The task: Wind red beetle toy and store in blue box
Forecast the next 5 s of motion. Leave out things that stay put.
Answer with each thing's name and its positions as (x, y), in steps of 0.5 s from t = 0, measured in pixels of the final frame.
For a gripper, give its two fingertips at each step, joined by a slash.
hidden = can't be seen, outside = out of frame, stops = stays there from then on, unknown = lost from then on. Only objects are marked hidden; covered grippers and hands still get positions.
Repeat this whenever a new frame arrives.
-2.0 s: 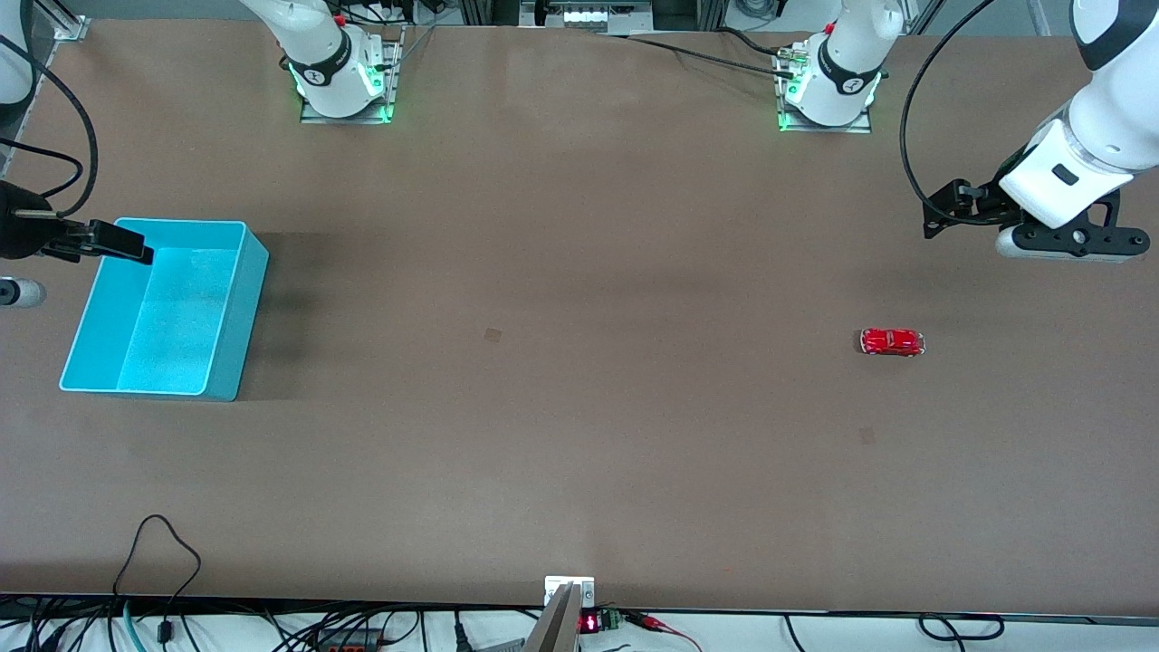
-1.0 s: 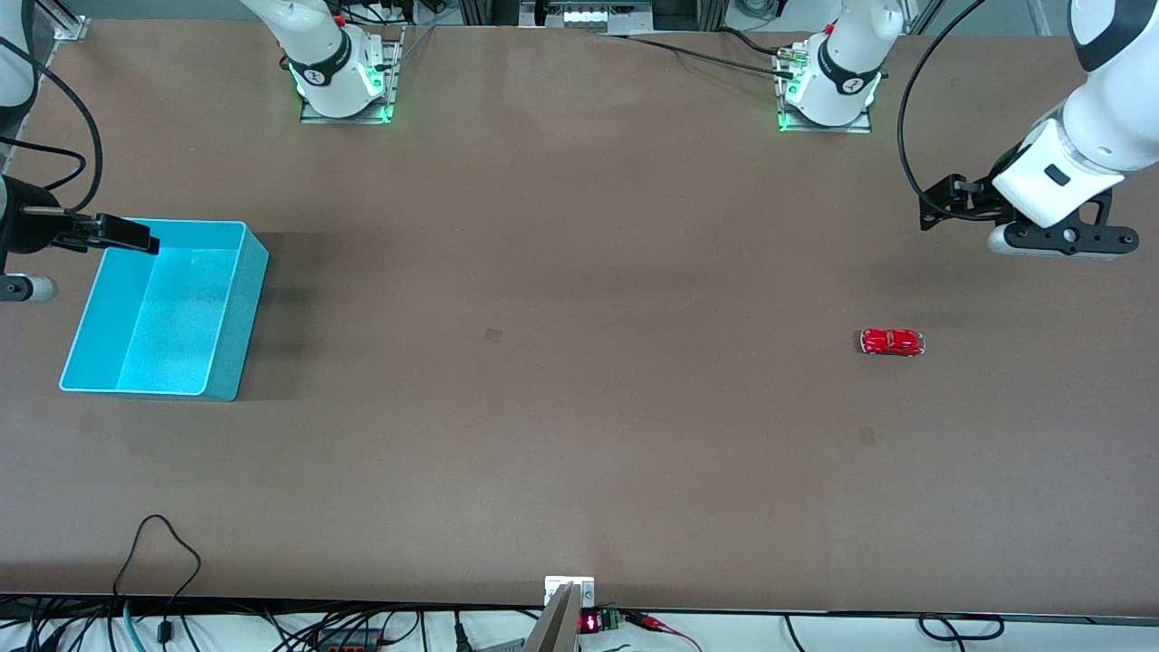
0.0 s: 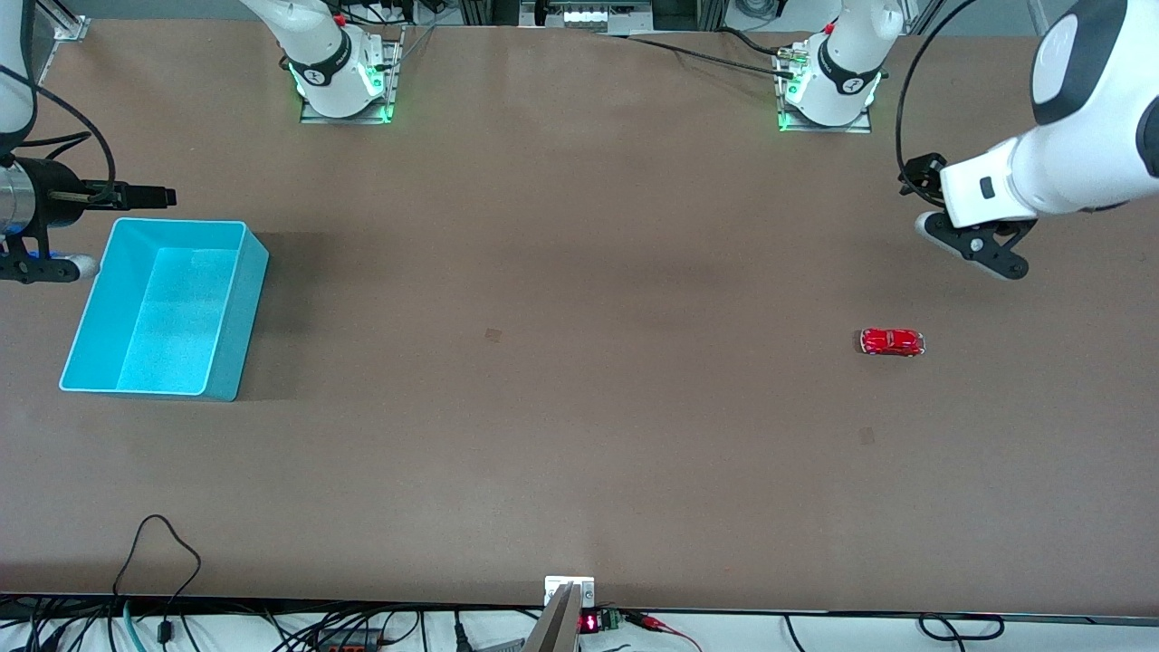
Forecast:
red beetle toy car: (891, 340) (891, 340) (891, 340) (891, 340) (891, 340) (893, 340) (895, 340) (932, 340) (970, 339) (847, 335) (685, 330)
robot's left gripper: (908, 190)/(963, 221) (949, 264)/(984, 310) (944, 316)/(958, 366) (926, 323)/(935, 370) (904, 316)/(910, 358) (896, 327)/(898, 347) (898, 328)/(901, 346) (956, 328)/(959, 346) (983, 328)/(987, 346) (993, 321)/(1002, 364) (1005, 313)/(1017, 365)

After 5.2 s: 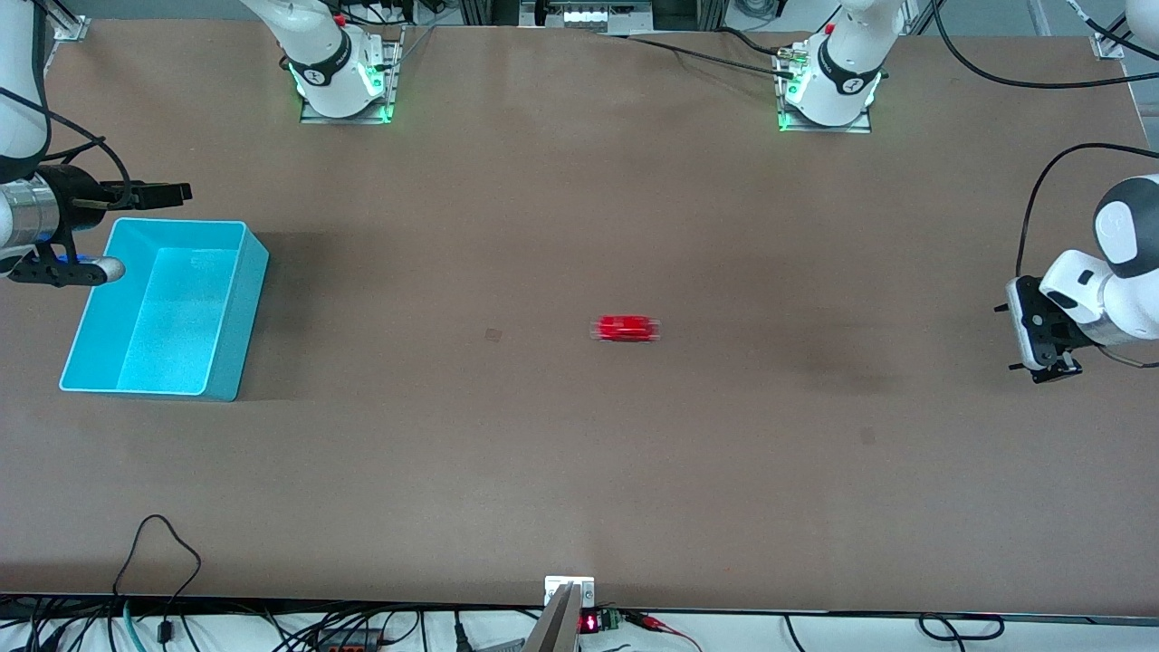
red beetle toy car: (627, 328) (382, 319) (296, 315) stops
robot's left gripper: (1001, 311)/(1014, 364) (984, 308)/(998, 361) (981, 305)/(996, 359) (978, 303)/(993, 357) (978, 299)/(999, 355) (960, 293)/(991, 349) (953, 297)/(1003, 345) (926, 289)/(989, 319) (927, 294)/(995, 311) stops
robot's right gripper: (131, 190)/(188, 192) (133, 190)/(190, 192) (139, 196)/(194, 198) (166, 245)/(221, 235) (191, 286)/(234, 249) (211, 304)/(247, 262) (228, 317)/(258, 272) (230, 318)/(259, 273) (237, 319)/(264, 274) (245, 325)/(266, 278) (247, 327)/(267, 279)

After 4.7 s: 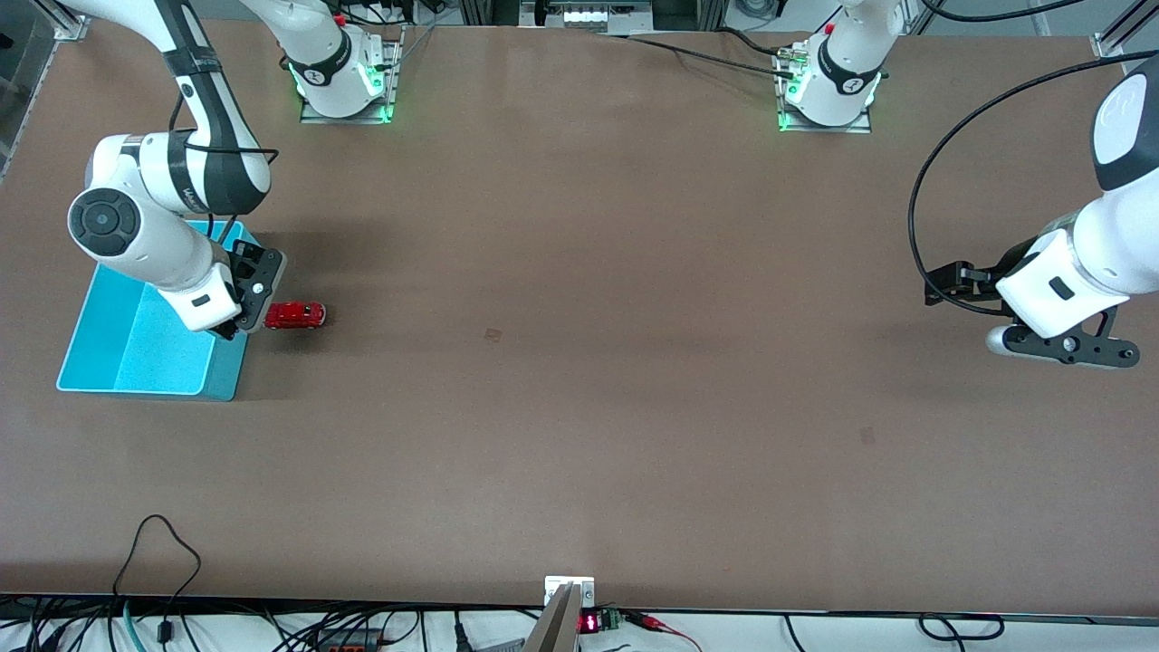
red beetle toy car: (295, 315) (295, 315) (295, 315) (295, 315) (295, 315) (295, 315) (295, 316) (295, 317) (294, 325) (268, 326) (201, 312)
robot's right gripper: (246, 326)/(266, 278) (247, 327)/(267, 280) (252, 330)/(270, 283) (268, 343)/(279, 296) (285, 342)/(294, 297) (293, 336)/(302, 292) (291, 332)/(297, 299) (293, 327)/(296, 306) (284, 338)/(292, 317) (272, 348)/(291, 329) (193, 328)/(220, 320)

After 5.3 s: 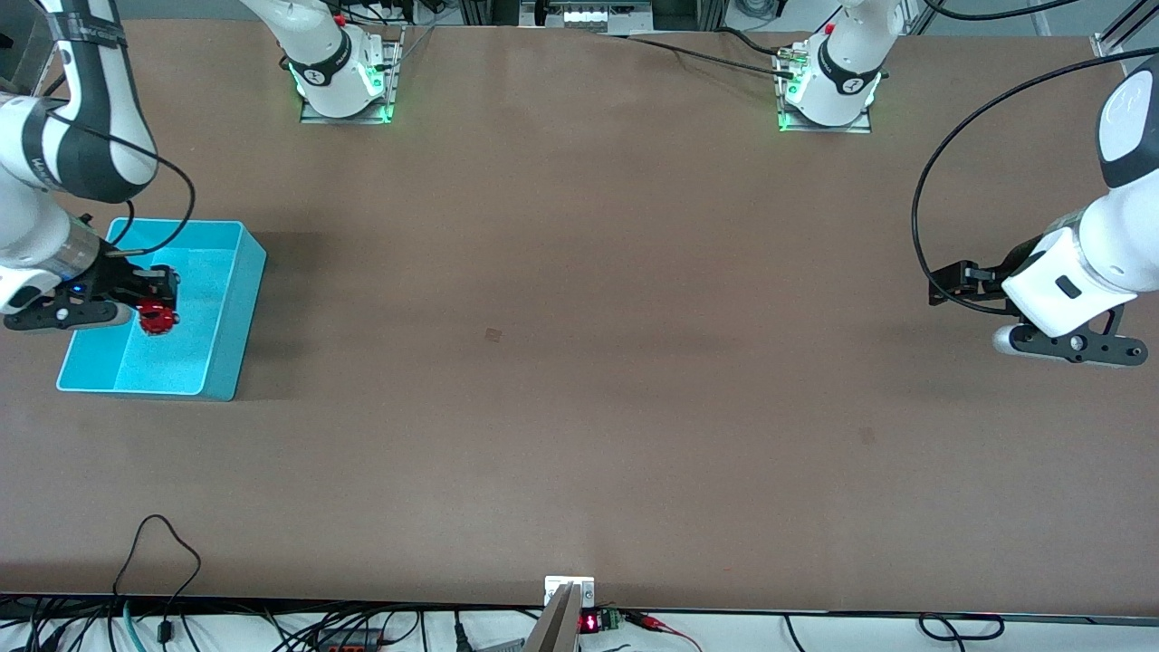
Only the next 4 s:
red beetle toy car: (158, 302) (146, 283) (168, 278) (190, 273) (201, 269) stops
robot's left gripper: (935, 297)/(1004, 306) (935, 297)/(1005, 306) (917, 291)/(990, 300) (943, 277)/(1017, 279) (953, 260)/(1027, 260) (951, 255)/(1023, 255) (939, 243)/(1010, 244) stops
robot's right gripper: (143, 305)/(171, 302) (131, 283)/(156, 285) (143, 277)/(166, 280) (180, 273)/(201, 276) (187, 270)/(209, 274) (170, 270)/(213, 278) (93, 288)/(148, 294) (48, 242)/(118, 245) (26, 193)/(102, 196)

